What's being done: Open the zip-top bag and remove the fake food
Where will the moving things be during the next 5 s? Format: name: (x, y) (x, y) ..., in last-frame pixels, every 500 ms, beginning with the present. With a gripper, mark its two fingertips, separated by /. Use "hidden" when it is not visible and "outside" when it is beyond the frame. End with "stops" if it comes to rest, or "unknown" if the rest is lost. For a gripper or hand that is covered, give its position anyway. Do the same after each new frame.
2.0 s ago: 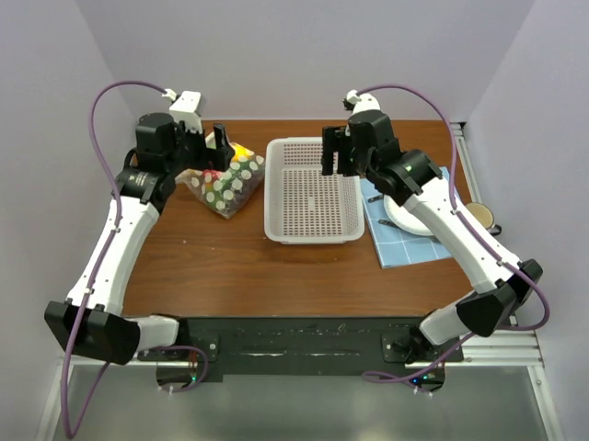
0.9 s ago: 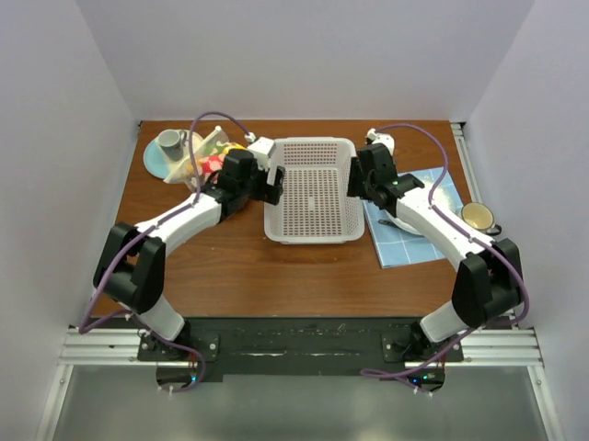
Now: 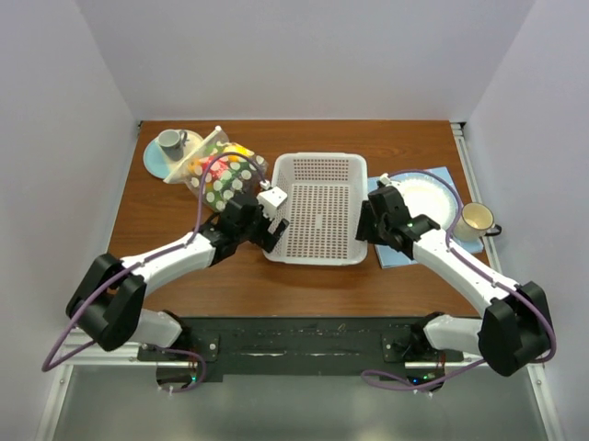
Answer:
polka-dot zip-top bag of fake food: (219, 173) (219, 173) (219, 173) (219, 173) (219, 173) (219, 173) (220, 172) (220, 169) (205, 158) stops
white perforated plastic basket: (318, 209) (319, 219) stops
robot's left gripper: (253, 216)/(277, 235) (259, 231)/(278, 254) (233, 165)/(260, 186) (165, 166)/(194, 171) (162, 166)/(182, 167) (168, 172)/(182, 171) (175, 170)/(175, 170) (180, 154)/(180, 154) (179, 100)/(179, 100) (179, 135)/(197, 143) (153, 149)/(176, 148)
robot's right gripper: (360, 232)/(376, 235) (361, 245)/(380, 248) (360, 214)/(391, 220) (357, 211)/(389, 216) (355, 219)/(386, 223) (356, 219)/(387, 223) (356, 219)/(387, 223) (354, 219)/(384, 223) (313, 195)/(341, 194) (279, 194)/(305, 185) (292, 201)/(319, 190)

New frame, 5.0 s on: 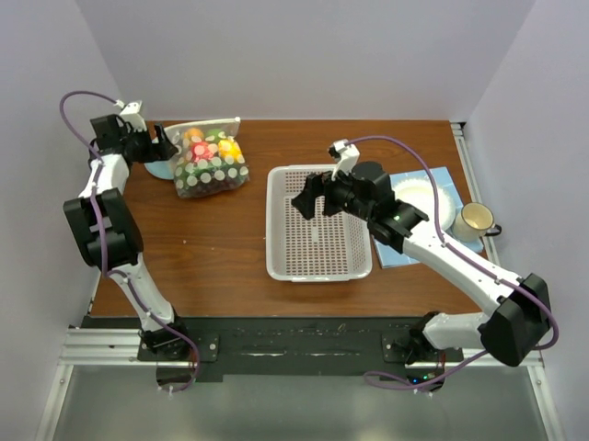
polka-dot zip-top bag of fake food: (205, 157) (205, 157) (205, 157) (205, 156) (208, 157) (219, 184) (229, 215) (238, 218) (246, 218) (243, 217) (235, 215)
robot's left gripper: (154, 150)/(176, 149) (161, 154)/(179, 151) (168, 154)/(180, 152) (179, 151)/(179, 151) (198, 144)/(198, 144) (204, 185)/(204, 185) (212, 200)/(212, 200) (221, 198)/(221, 198) (224, 197)/(224, 197) (223, 195)/(223, 195) (221, 192)/(221, 192)
robot's right gripper: (293, 201)/(319, 191) (298, 203)/(325, 193) (300, 204)/(327, 195) (300, 206)/(327, 197) (285, 204)/(311, 195) (272, 197)/(293, 181) (262, 184)/(278, 157) (258, 210)/(261, 187) (269, 216)/(270, 199) (277, 228)/(281, 208) (279, 230)/(283, 213)

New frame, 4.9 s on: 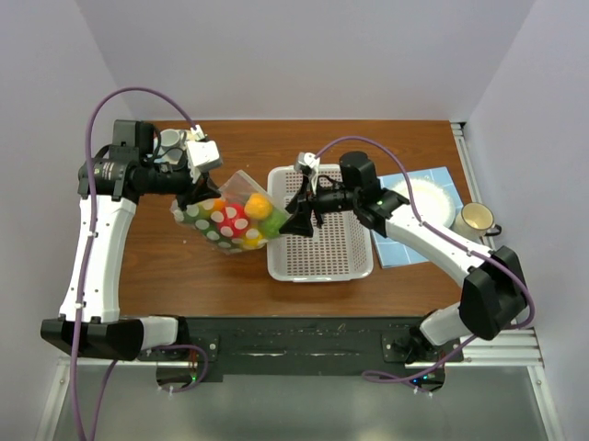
polka-dot zip-top bag of fake food: (235, 215) (236, 215) (261, 222) (243, 239) (233, 248) (238, 243) (227, 242) (224, 243) (224, 240) (222, 240) (219, 240)
white perforated plastic basket: (319, 222) (319, 222) (343, 221) stops
robot's left gripper: (221, 192)/(221, 192) (221, 192)/(221, 192) (201, 136)/(218, 171) (224, 176)/(231, 203) (225, 196)/(227, 222) (229, 215)/(229, 228) (227, 220)/(227, 220) (221, 226)/(221, 226) (222, 222)/(222, 222) (222, 218)/(222, 218) (220, 217)/(220, 217)
robot's right gripper: (279, 230)/(283, 213) (280, 215)/(280, 215) (271, 206)/(271, 206) (240, 228)/(240, 228) (241, 227)/(241, 227) (237, 223)/(237, 223) (235, 227)/(239, 214) (279, 225)/(287, 208) (275, 239)/(279, 223) (267, 239)/(274, 223) (260, 228)/(266, 216)

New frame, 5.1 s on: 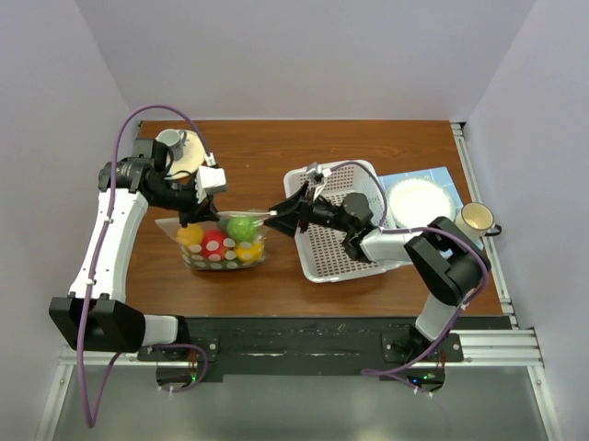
polka-dot zip-top bag of fake food: (218, 240) (217, 239) (217, 240) (222, 237) (242, 242) (241, 246) (241, 245) (241, 246) (241, 246) (240, 246) (236, 247)
robot's left gripper: (220, 217)/(220, 217) (220, 217)/(220, 217) (220, 217)/(220, 217) (220, 217)/(220, 217) (228, 184)/(232, 199) (246, 196)/(247, 209) (247, 206)/(247, 213) (247, 210)/(247, 217) (248, 216)/(248, 217) (242, 217)/(242, 217) (237, 219)/(237, 220)
robot's right gripper: (264, 221)/(268, 210) (268, 224)/(271, 217) (263, 218)/(265, 212) (258, 217)/(258, 217) (252, 223)/(252, 222) (239, 229)/(239, 228) (237, 226)/(238, 225) (239, 228)/(239, 228) (240, 230)/(241, 229) (257, 205)/(257, 205) (261, 212)/(263, 204)

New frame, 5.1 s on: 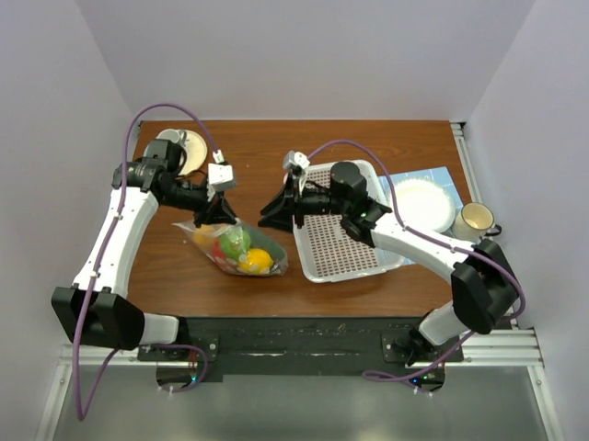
polka-dot zip-top bag of fake food: (236, 247) (231, 234) (228, 233) (227, 237) (236, 235) (243, 233) (245, 227) (242, 218) (244, 216) (242, 221) (241, 226)
robot's left gripper: (237, 219)/(237, 219) (239, 193)/(239, 194) (241, 197)/(242, 197) (242, 197)/(242, 197) (244, 199)/(244, 199) (242, 206)/(242, 206) (197, 206)/(198, 207) (172, 213)/(172, 213) (182, 185)/(196, 212) (195, 157)/(211, 182) (201, 185)/(215, 208)
robot's right gripper: (258, 222)/(260, 212) (247, 227)/(248, 214) (239, 215)/(241, 202) (236, 208)/(236, 206) (240, 209)/(240, 209) (260, 198)/(260, 198) (263, 195)/(263, 195) (262, 191)/(262, 191) (260, 189)/(260, 189) (252, 202)/(252, 202) (252, 206)/(252, 206)

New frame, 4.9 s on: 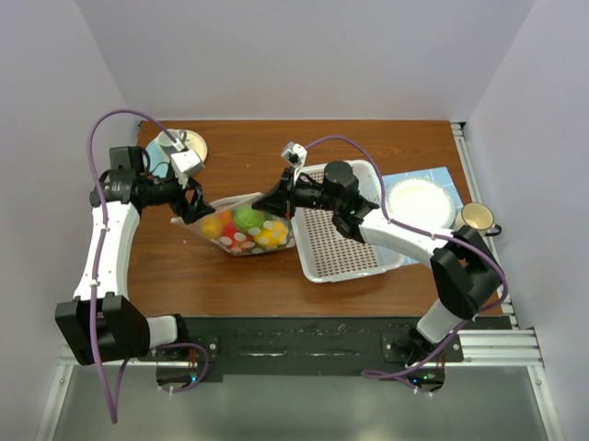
polka-dot zip-top bag of fake food: (241, 225) (240, 229) (231, 223) (194, 196) (217, 229) (217, 232) (218, 233) (217, 241) (213, 246) stops
robot's left gripper: (201, 186)/(215, 208) (219, 198)/(226, 213) (219, 194)/(219, 194) (200, 169)/(200, 169) (204, 206)/(204, 206) (217, 209)/(217, 209) (219, 210)/(219, 210) (221, 217)/(221, 217) (221, 219)/(221, 219) (222, 219)/(222, 219) (227, 231)/(227, 231)
robot's right gripper: (252, 205)/(252, 205) (250, 212)/(250, 212) (253, 214)/(253, 213) (259, 211)/(270, 195) (230, 237)/(235, 223) (200, 261)/(210, 239) (214, 236)/(231, 216) (227, 239)/(245, 220) (231, 248)/(250, 229) (235, 253)/(250, 238) (247, 261)/(262, 244)

